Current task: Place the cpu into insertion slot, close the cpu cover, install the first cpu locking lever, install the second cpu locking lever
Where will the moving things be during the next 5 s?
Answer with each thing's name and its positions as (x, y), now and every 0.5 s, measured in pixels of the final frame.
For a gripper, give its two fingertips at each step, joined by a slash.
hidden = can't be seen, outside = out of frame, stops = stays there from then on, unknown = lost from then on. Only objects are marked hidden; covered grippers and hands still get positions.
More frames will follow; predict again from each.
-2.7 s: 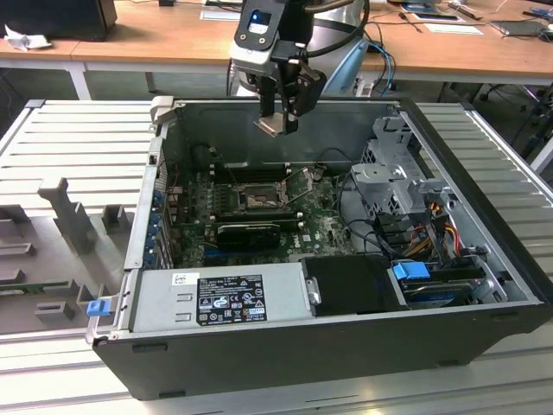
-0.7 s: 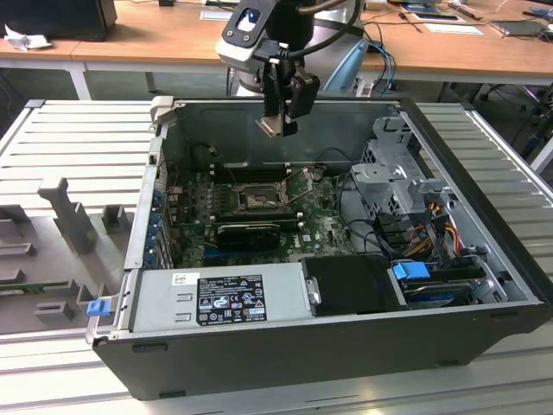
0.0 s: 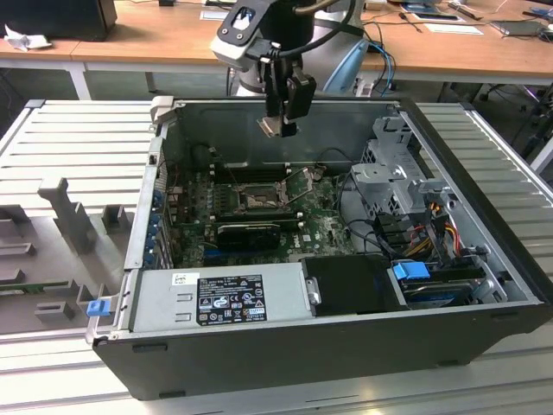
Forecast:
silver CPU chip: (277, 126) (278, 127) (278, 128) (278, 130) (278, 132) (278, 134) (278, 136) (278, 138) (277, 140) stops
gripper: (287, 136)/(275, 119) (286, 137)/(276, 120) (286, 141)/(276, 124) (285, 142)/(277, 125) (285, 144)/(277, 126) (285, 144)/(277, 127) (284, 146)/(277, 129) (283, 150)/(277, 132) (282, 152)/(277, 134) stops

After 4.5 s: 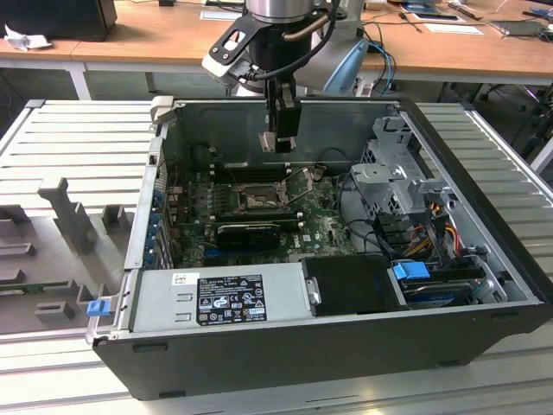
silver CPU chip: (277, 141) (277, 143) (277, 144) (276, 147) (275, 151) (274, 156) (272, 160) (270, 168) (268, 175) (268, 178) (268, 181)
gripper: (282, 153)/(277, 135) (282, 154)/(277, 137) (281, 156)/(277, 138) (281, 158)/(276, 140) (279, 163)/(275, 145) (278, 168)/(275, 150) (276, 172)/(273, 154) (272, 180)/(269, 162) (271, 188)/(269, 170) stops

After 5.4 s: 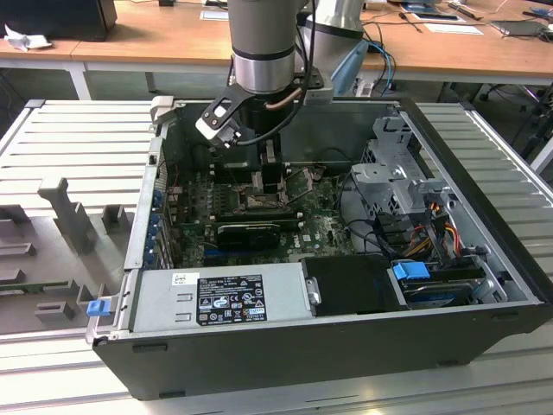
silver CPU chip: (268, 182) (266, 184) (264, 189) (263, 192) (262, 193) stops
gripper: (270, 193)/(268, 175) (269, 195)/(267, 176) (267, 199)/(265, 181) (265, 202)/(263, 184) (264, 203)/(262, 185) (263, 205)/(261, 188) (262, 206)/(261, 188) (262, 207)/(261, 189) (262, 207)/(261, 189) (263, 207)/(261, 187) (263, 203)/(261, 184)

